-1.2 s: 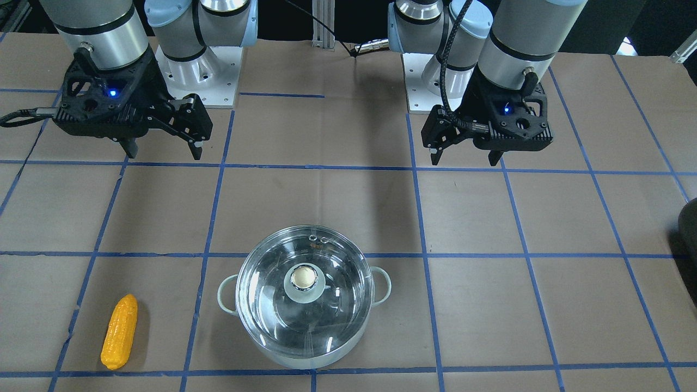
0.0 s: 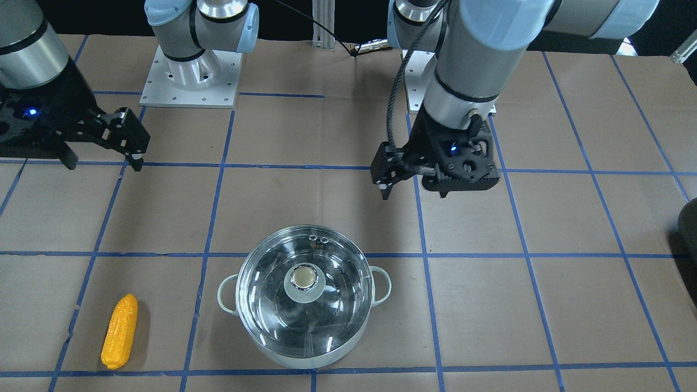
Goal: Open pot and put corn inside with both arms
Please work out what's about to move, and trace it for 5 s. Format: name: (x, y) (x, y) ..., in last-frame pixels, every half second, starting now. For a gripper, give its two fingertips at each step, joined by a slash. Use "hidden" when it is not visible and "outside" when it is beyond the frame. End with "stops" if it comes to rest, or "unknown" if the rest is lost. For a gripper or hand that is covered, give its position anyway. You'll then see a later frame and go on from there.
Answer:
yellow corn cob: (120, 331) (120, 331) (120, 331) (120, 331) (120, 331) (125, 316) (150, 304) (209, 304) (269, 305) (307, 305) (307, 305)
glass pot lid: (304, 291) (304, 291) (304, 291) (304, 291) (304, 291) (325, 296) (359, 303) (410, 308) (461, 314) (493, 318) (493, 318)
robot's left gripper: (437, 194)/(385, 196) (335, 257)/(281, 262) (317, 275)/(265, 279) (328, 274)/(277, 277) (329, 275)/(279, 278) (318, 278)/(291, 280) (401, 281)/(372, 282) (514, 285)/(488, 285) (521, 301)/(498, 302) (526, 301)/(486, 303) (514, 265)/(468, 268)
robot's right gripper: (140, 172)/(80, 170) (97, 260)/(40, 260) (115, 331)/(65, 333) (137, 337)/(93, 340) (135, 339)/(113, 340) (121, 332)/(102, 333) (189, 299)/(167, 301) (307, 292)/(287, 293) (322, 301)/(303, 301) (325, 305)/(286, 306) (304, 259)/(250, 258)

